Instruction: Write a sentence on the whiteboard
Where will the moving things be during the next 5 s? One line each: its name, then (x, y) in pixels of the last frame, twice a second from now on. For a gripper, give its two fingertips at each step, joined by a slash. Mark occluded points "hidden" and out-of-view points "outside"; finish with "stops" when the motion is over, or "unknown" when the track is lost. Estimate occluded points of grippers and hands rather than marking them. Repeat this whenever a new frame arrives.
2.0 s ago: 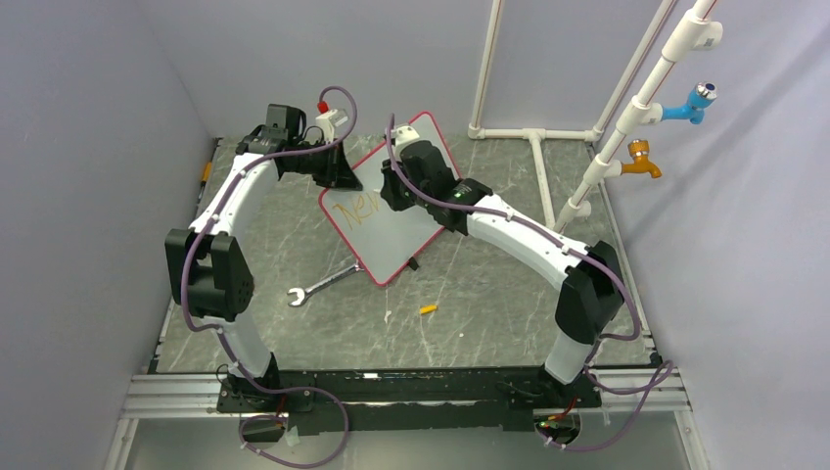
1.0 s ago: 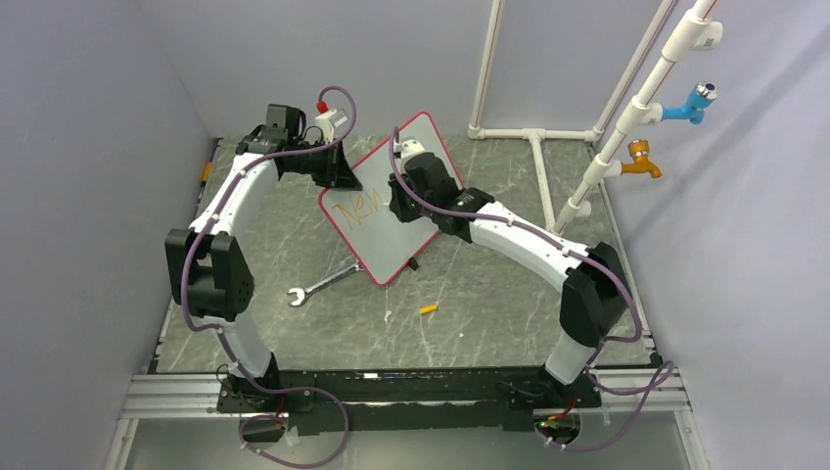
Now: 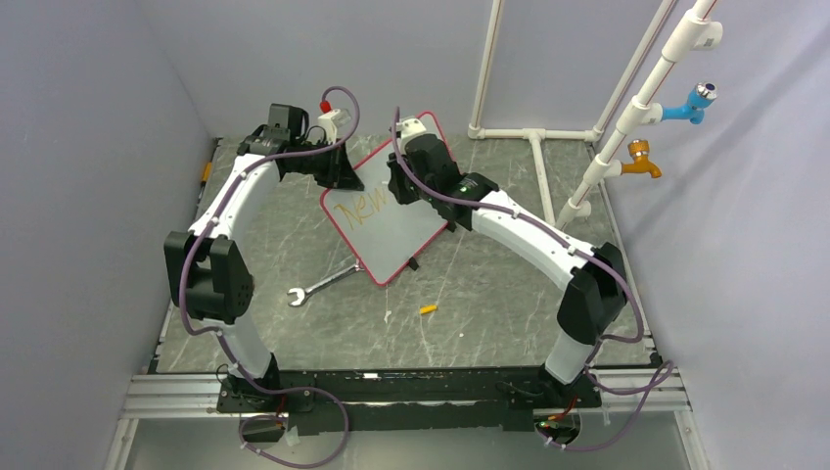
white marker with orange tip: (396, 187) (406, 176) (414, 177) (414, 177) (420, 180) (424, 179) (424, 192) (408, 221) (388, 241) stops
robot's right gripper: (392, 185)/(395, 184) (402, 172)/(406, 170) (413, 168)/(416, 167) (410, 175)/(413, 174) (413, 180)/(416, 179) (424, 178)/(427, 177) (417, 179)/(420, 178) (399, 227)/(401, 225) (382, 245)/(385, 243) (379, 240)/(382, 238) (376, 242)/(379, 240)

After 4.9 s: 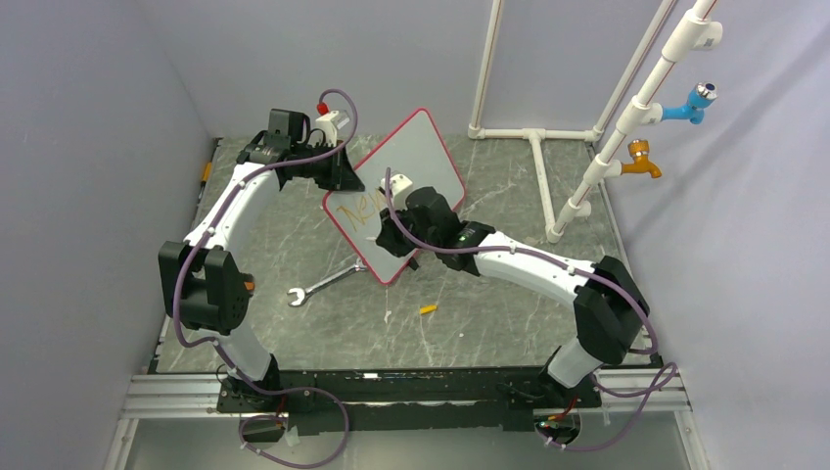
white marker with orange tip: (383, 240) (380, 251) (387, 259) (388, 249) (384, 236) (388, 240) (399, 258) (396, 252) (389, 240) stops
robot's right gripper: (377, 241)/(379, 239) (371, 250)/(374, 248) (382, 262)/(384, 260) (382, 245)/(385, 243) (380, 240)/(383, 238) (378, 230)/(381, 228) (396, 261)/(399, 259) (391, 251)/(394, 250) (383, 238)/(386, 236) (383, 240)/(386, 238) (383, 232)/(386, 231)

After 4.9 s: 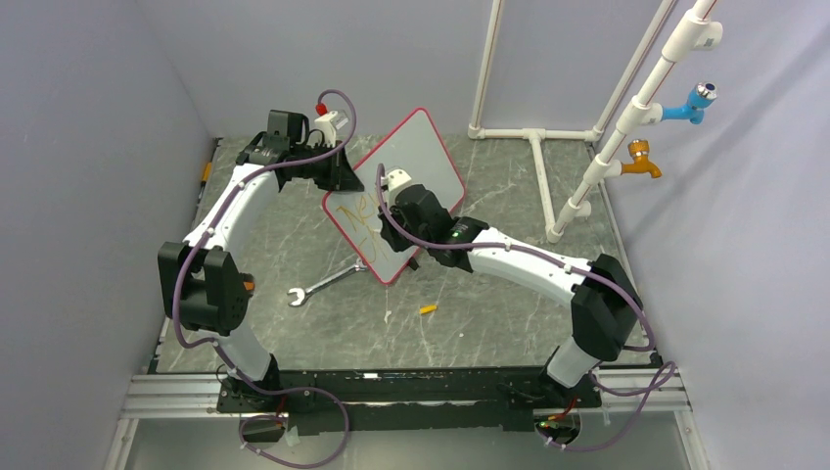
white marker with orange tip: (388, 232) (392, 237) (399, 248) (401, 246) (401, 236) (406, 227) (403, 225) (401, 230) (401, 231) (400, 242) (399, 240)
robot's right gripper: (383, 232)/(386, 231) (385, 234)/(388, 233) (395, 247)/(398, 245) (397, 246)/(399, 245) (398, 234)/(400, 233) (401, 227)/(404, 226) (399, 224)/(402, 222) (396, 229)/(398, 227) (394, 230)/(397, 229) (394, 242)/(397, 241) (396, 242)/(399, 240)

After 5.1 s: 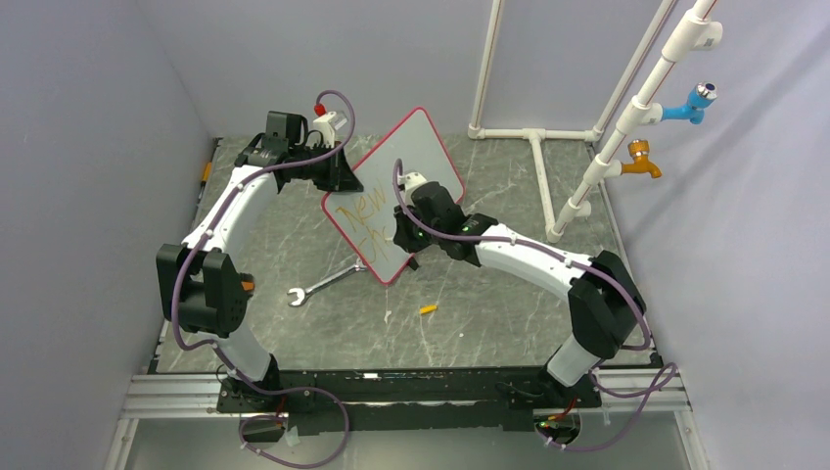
robot's right gripper: (396, 239)/(399, 237) (395, 234)/(398, 232) (393, 228)/(396, 226) (395, 233)/(398, 231) (398, 234)/(401, 233) (400, 233)/(403, 232) (397, 225)/(399, 223) (395, 227)/(398, 225) (400, 236)/(402, 234) (395, 226)/(398, 224) (397, 222)/(400, 221)

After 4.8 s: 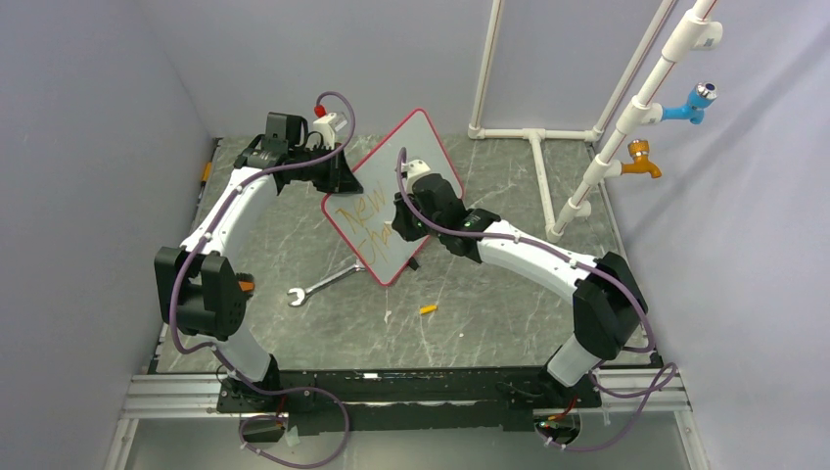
white marker with orange tip: (398, 225) (402, 222) (409, 234) (418, 222) (424, 208) (417, 210) (411, 212) (407, 213) (408, 222) (411, 224) (411, 217)
robot's right gripper: (395, 224)/(398, 222) (398, 222)/(401, 221) (406, 237)/(409, 236) (413, 219)/(416, 217) (422, 206)/(425, 205) (413, 212)/(415, 211) (405, 210)/(408, 209) (400, 214)/(403, 213) (402, 223)/(404, 222) (405, 224)/(408, 223) (407, 217)/(410, 216)

